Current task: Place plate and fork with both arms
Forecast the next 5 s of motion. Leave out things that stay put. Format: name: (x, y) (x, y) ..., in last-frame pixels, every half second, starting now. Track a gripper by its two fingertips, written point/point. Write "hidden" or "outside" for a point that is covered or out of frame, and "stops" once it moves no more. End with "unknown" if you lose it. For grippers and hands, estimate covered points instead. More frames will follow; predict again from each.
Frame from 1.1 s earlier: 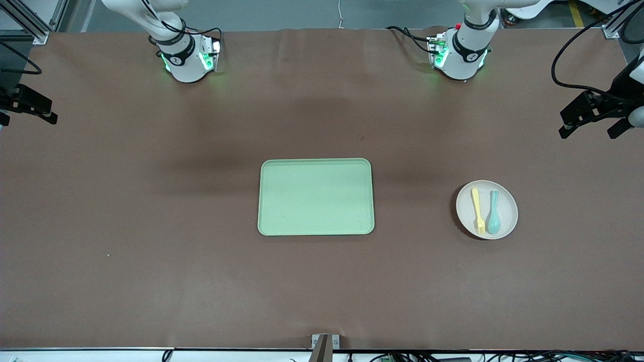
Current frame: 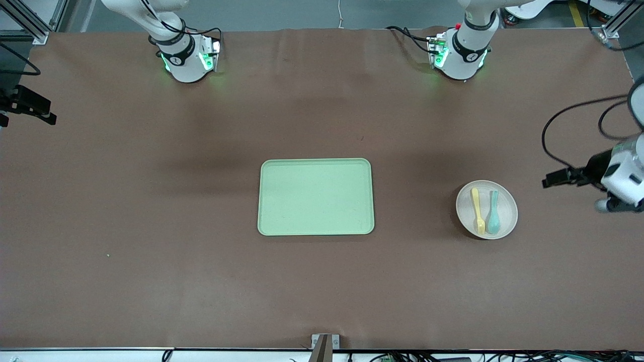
beige round plate: (487, 210) (487, 210) (487, 210) (485, 212) (464, 221) (401, 222) (348, 216) (333, 210) stops
yellow fork: (478, 211) (478, 211) (478, 211) (476, 213) (458, 222) (395, 223) (343, 217) (330, 211) stops
teal spoon: (493, 213) (493, 213) (493, 213) (492, 215) (473, 222) (410, 223) (358, 216) (343, 209) stops
robot's left gripper: (544, 186)/(574, 184) (517, 214)/(535, 215) (510, 217)/(521, 218) (510, 217)/(511, 217) (498, 227)/(500, 228) (435, 225)/(436, 225) (366, 213)/(368, 213) (358, 205)/(360, 205) (368, 218)/(382, 219) (442, 238)/(463, 235) (501, 203)/(531, 199)
robot's right gripper: (6, 120)/(52, 119) (7, 121)/(52, 119) (7, 121)/(52, 119) (9, 122)/(54, 120) (9, 122)/(54, 121) (15, 123)/(59, 121) (88, 148)/(127, 147) (199, 179)/(232, 177) (272, 191)/(300, 189) (302, 204)/(327, 201) (310, 209)/(327, 207)

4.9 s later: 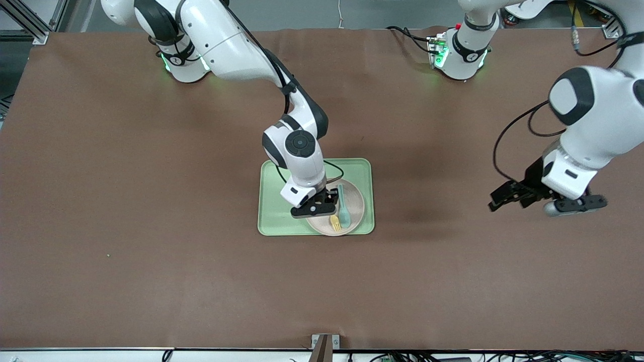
yellow fork: (330, 208) (329, 209) (326, 210) (317, 207) (297, 204) (286, 201) (278, 200) stops
robot's left gripper: (492, 209)/(520, 205) (526, 172)/(560, 167) (555, 135)/(597, 136) (566, 138)/(610, 140) (566, 139)/(610, 140) (562, 139)/(606, 141) (562, 137)/(606, 139) (560, 137)/(604, 139) (556, 144)/(600, 147) stops
robot's right gripper: (309, 210)/(327, 208) (314, 205)/(330, 203) (320, 205)/(324, 205) (317, 200)/(320, 200) (288, 191)/(291, 192) (279, 190)/(281, 191) (277, 191)/(281, 192) (267, 188)/(289, 190) (240, 190)/(269, 196) (123, 151)/(158, 154) (31, 113)/(69, 112)

